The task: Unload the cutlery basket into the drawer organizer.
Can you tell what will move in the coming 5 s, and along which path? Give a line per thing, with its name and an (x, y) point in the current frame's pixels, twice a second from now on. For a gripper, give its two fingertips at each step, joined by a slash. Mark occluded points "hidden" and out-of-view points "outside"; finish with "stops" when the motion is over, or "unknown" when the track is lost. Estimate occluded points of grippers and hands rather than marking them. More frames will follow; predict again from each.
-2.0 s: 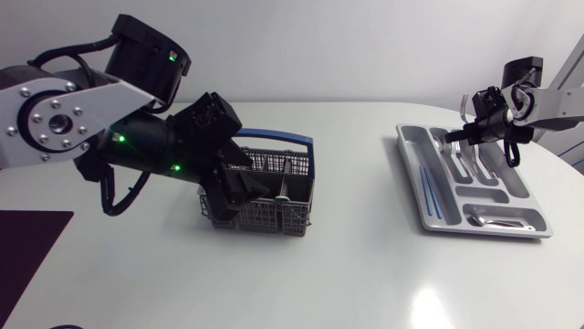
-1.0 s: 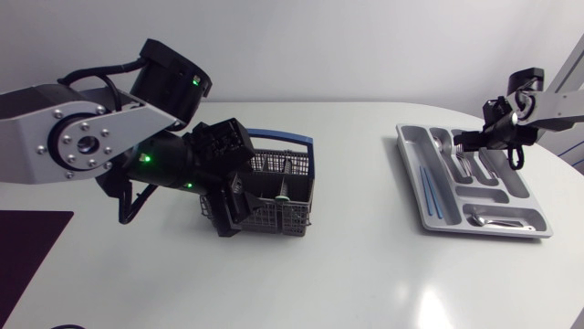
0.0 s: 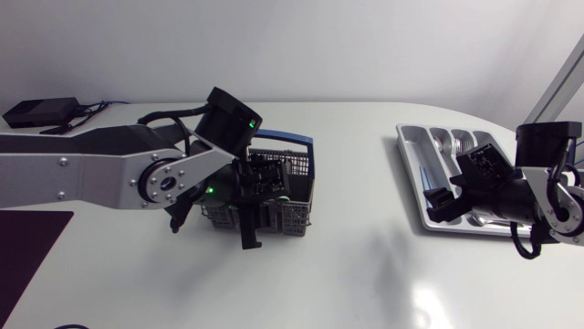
light green plastic spoon: (288, 206) (288, 206) hidden hidden (301, 184) (325, 183) (355, 194) (359, 193) (369, 196) (393, 199) (466, 202)
robot's left gripper: (276, 185)/(278, 210) (283, 185)/(284, 201) (285, 188)/(285, 192) (286, 186)/(286, 187) (280, 151)/(280, 152) (325, 169)/(325, 170) (333, 173)/(334, 174) (331, 174)/(331, 175) (323, 163)/(336, 168) (269, 102)/(306, 108) (201, 109)/(238, 117)
robot's right gripper: (422, 195)/(450, 182) (418, 201)/(445, 186) (415, 200)/(443, 185) (414, 203)/(442, 187) (414, 200)/(443, 182) (390, 212)/(419, 182) (346, 216)/(369, 183) (339, 192)/(344, 184) (341, 194)/(343, 192) (377, 197)/(378, 195) (448, 202)/(449, 200)

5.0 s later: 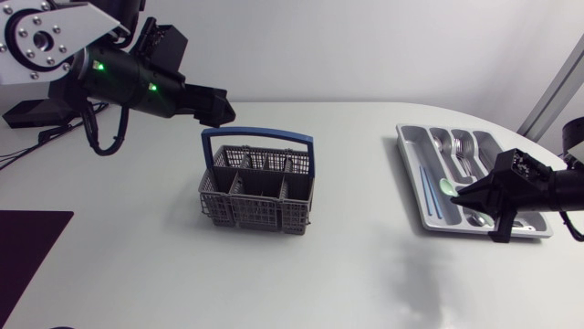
light green plastic spoon: (466, 202) (507, 209) (506, 219) stops
robot's left gripper: (201, 109)/(238, 117) (178, 119)/(214, 126) (155, 133)/(192, 139) (138, 151)/(172, 157) (170, 177)/(199, 188) (186, 192)/(212, 207) (188, 191)/(215, 208) (184, 187)/(211, 203) (188, 185)/(215, 201) (174, 182)/(203, 197) (134, 162)/(170, 177)
robot's right gripper: (448, 202)/(449, 200) (492, 211)/(492, 210) (493, 223)/(494, 218) (477, 199)/(486, 169) (354, 211)/(368, 182) (316, 195)/(333, 171) (317, 188)/(336, 166) (314, 196)/(332, 173) (316, 199)/(335, 175) (339, 198)/(360, 175) (393, 172)/(426, 147)

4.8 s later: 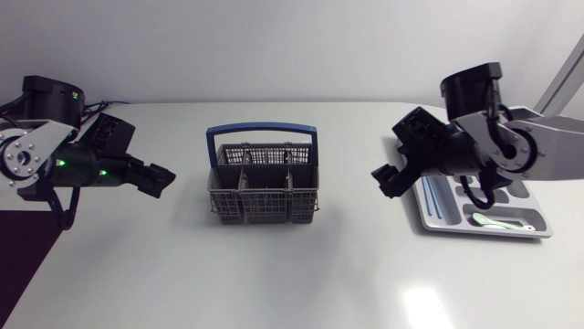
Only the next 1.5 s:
robot's left gripper: (144, 163)/(178, 178) (123, 165)/(163, 179) (107, 171)/(151, 185) (90, 187)/(138, 198)
robot's right gripper: (370, 178)/(398, 154) (430, 161)/(474, 141) (456, 180)/(512, 163) (458, 198)/(513, 192)

